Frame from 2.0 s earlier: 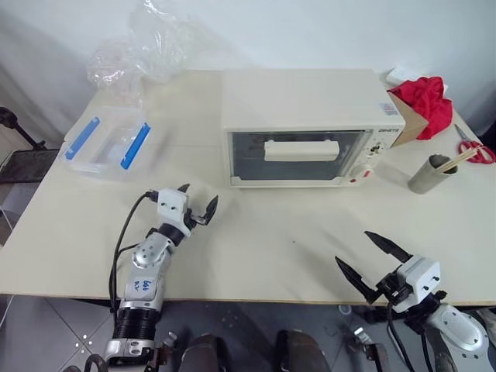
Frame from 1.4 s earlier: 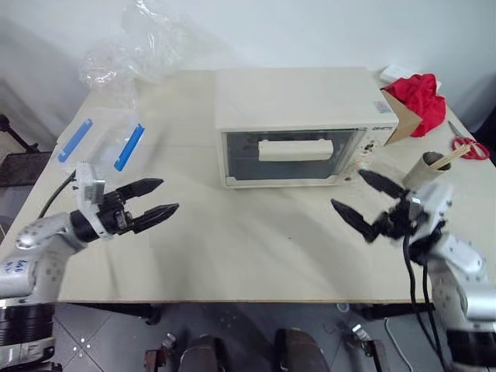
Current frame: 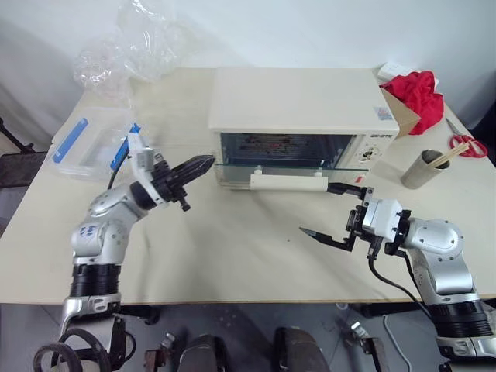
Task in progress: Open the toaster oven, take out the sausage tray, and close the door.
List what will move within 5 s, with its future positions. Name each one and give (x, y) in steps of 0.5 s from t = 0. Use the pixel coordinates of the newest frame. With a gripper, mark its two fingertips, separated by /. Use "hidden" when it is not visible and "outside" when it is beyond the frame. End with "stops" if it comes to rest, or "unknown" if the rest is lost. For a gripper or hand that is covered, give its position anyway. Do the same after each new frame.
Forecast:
glass toaster oven door with white handle: (287, 177) (298, 193) (285, 216) (279, 220) (277, 221) (276, 222) (276, 224) (277, 225) (283, 226) stops
ridged metal baking tray: (275, 143) (288, 144) (280, 144) (276, 143) (272, 143) (271, 144) (270, 145) (273, 157) (286, 191) (290, 199) (286, 200)
red sausage: hidden hidden hidden hidden hidden hidden hidden (297, 145) (306, 170) (307, 170) (302, 171)
left gripper: (213, 156)/(215, 159) (234, 172)/(236, 176) (237, 210)/(238, 213) (212, 207)/(225, 225) (203, 199)/(221, 222) (210, 191)/(228, 215) (217, 184)/(234, 207) (219, 182)/(235, 206) (207, 192)/(222, 214) (217, 209)/(225, 218) (217, 220)/(220, 226)
right gripper: (299, 228)/(319, 186) (335, 240)/(356, 205) (342, 210)/(369, 172) (304, 165)/(314, 148) (274, 152)/(275, 145) (274, 156)/(274, 150) (274, 160)/(273, 155) (277, 176)/(276, 172) (292, 210)/(291, 206) (297, 218)/(296, 214) (294, 219)/(293, 215)

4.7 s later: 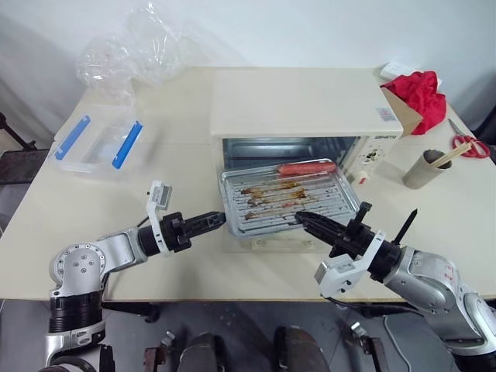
glass toaster oven door with white handle: (283, 226) (282, 226) (283, 226) (284, 226) (284, 226) (283, 226) (282, 226) (283, 212) (286, 178) (291, 165) (299, 167)
ridged metal baking tray: (289, 198) (284, 201) (278, 206) (273, 208) (267, 208) (224, 220) (181, 232) (156, 238) (144, 241) (170, 246) (237, 249)
red sausage: (306, 168) (300, 172) (291, 176) (286, 176) (282, 177) (249, 198) (216, 218) (189, 224) (163, 217) (183, 215) (249, 219)
left gripper: (223, 213)/(226, 219) (214, 224)/(216, 232) (224, 224)/(224, 231) (249, 213)/(246, 217) (245, 213)/(241, 218) (207, 227)/(205, 232) (169, 241)/(168, 246) (148, 250)/(148, 255) (138, 255)/(138, 259) (160, 258)/(159, 263) (216, 255)/(213, 259)
right gripper: (296, 217)/(295, 213) (293, 221)/(292, 217) (287, 224)/(286, 220) (283, 225)/(281, 221) (291, 224)/(289, 220) (322, 226)/(322, 222) (354, 227)/(355, 224) (358, 224)/(359, 221) (350, 195)/(351, 191) (347, 205)/(352, 193) (367, 256)/(382, 228)

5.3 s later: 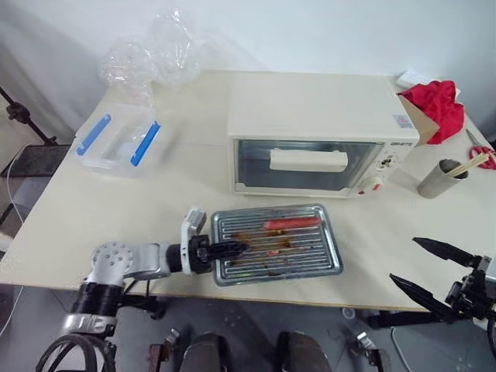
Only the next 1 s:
glass toaster oven door with white handle: (305, 168) (314, 170) (321, 172)
ridged metal baking tray: (276, 244) (301, 240) (306, 247)
red sausage: (292, 223) (320, 228) (334, 271)
left gripper: (250, 246)/(246, 250) (276, 240)/(273, 243) (289, 241)/(284, 243)
right gripper: (389, 274)/(412, 239) (397, 294)/(420, 258) (391, 288)/(415, 251)

